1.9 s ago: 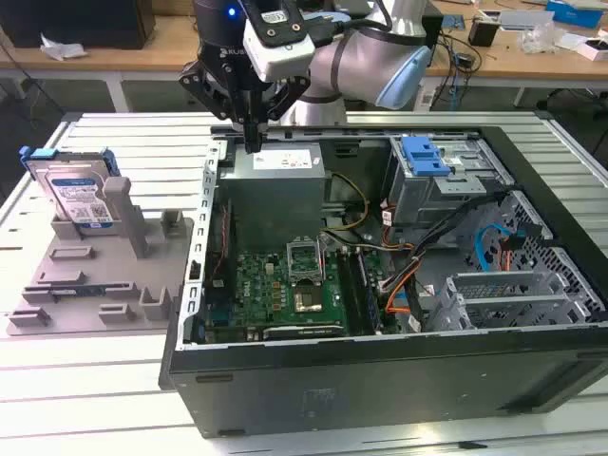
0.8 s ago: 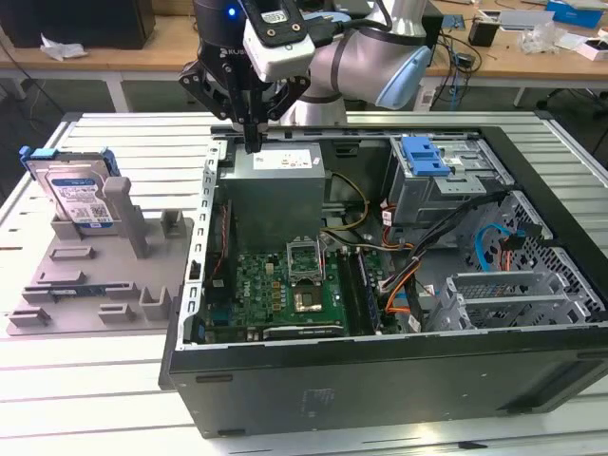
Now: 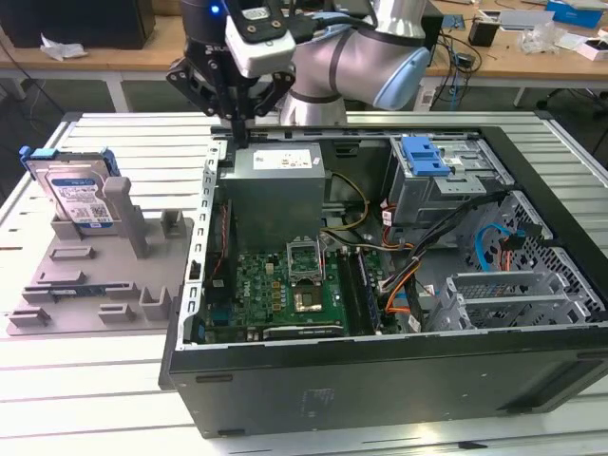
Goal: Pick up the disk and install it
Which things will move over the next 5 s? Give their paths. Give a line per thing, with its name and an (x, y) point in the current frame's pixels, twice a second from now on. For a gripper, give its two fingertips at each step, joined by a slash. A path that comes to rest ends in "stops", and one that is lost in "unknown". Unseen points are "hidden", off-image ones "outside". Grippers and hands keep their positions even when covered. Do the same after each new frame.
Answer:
gripper: (249, 146)/(248, 146) (231, 142)/(231, 142) (214, 138)/(214, 138) (199, 135)/(199, 135) (183, 132)/(183, 132) (168, 130)/(168, 130) (152, 127)/(152, 127) (134, 126)/(133, 126) (116, 125)/(116, 125) (99, 125)/(98, 125) (98, 125)/(98, 125)

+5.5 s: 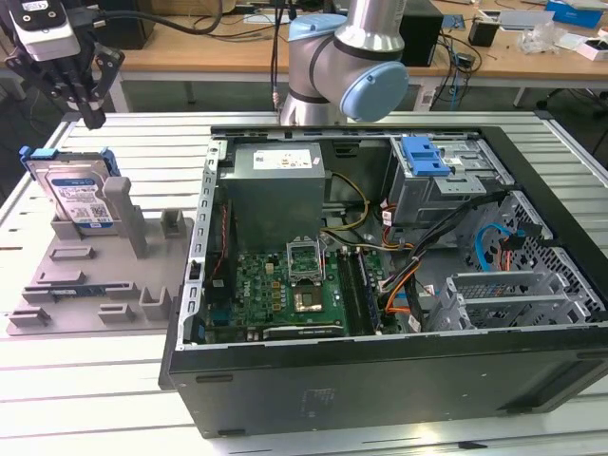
gripper: (98, 125)/(97, 125) (97, 125)/(97, 125) (96, 126)/(96, 126) (95, 126)/(94, 126) (93, 126)/(92, 126) (104, 124)/(77, 129) (104, 122)/(72, 129) (103, 122)/(72, 130) (102, 122)/(72, 132) stops

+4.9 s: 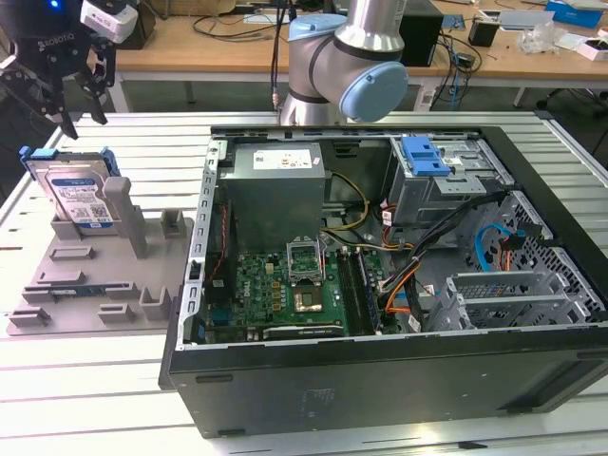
gripper: (99, 123)/(73, 136) (98, 124)/(74, 137) (96, 125)/(75, 139) (95, 126)/(77, 141) (95, 126)/(78, 141) (94, 125)/(79, 140) (93, 122)/(79, 138) (91, 122)/(77, 138) (82, 123)/(68, 138) (75, 124)/(61, 139) (67, 125)/(54, 141)

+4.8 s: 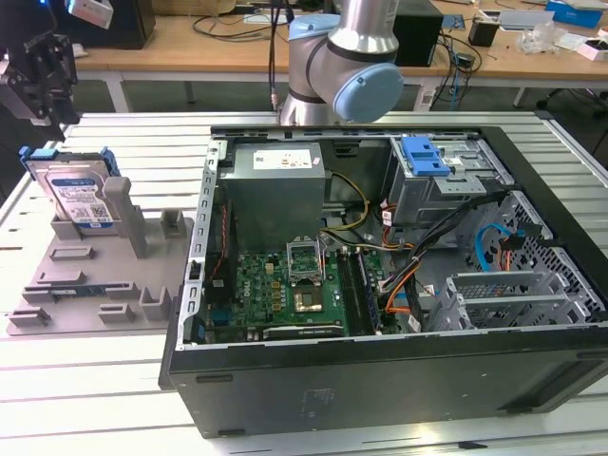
gripper: (70, 125)/(57, 140) (62, 126)/(49, 142) (58, 128)/(46, 144) (56, 129)/(46, 145) (49, 131)/(39, 147) (48, 132)/(37, 148) (48, 133)/(37, 150) (50, 136)/(40, 152) stops

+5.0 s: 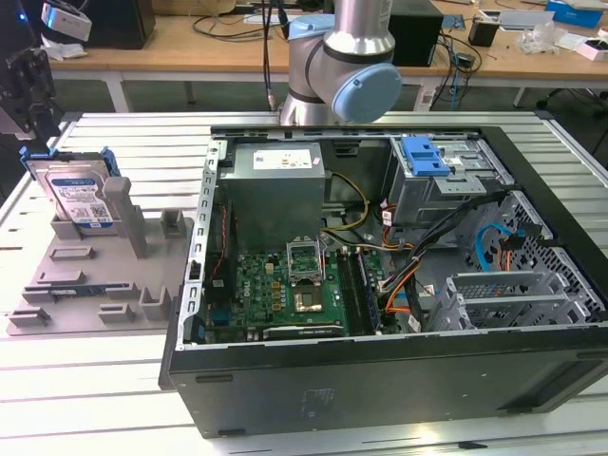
gripper: (51, 137)/(41, 153) (51, 139)/(41, 155) (51, 141)/(40, 158) (51, 143)/(41, 159) (52, 144)/(42, 161) (53, 146)/(43, 162) (55, 147)/(44, 164) (56, 149)/(46, 166) (57, 151)/(47, 168) stops

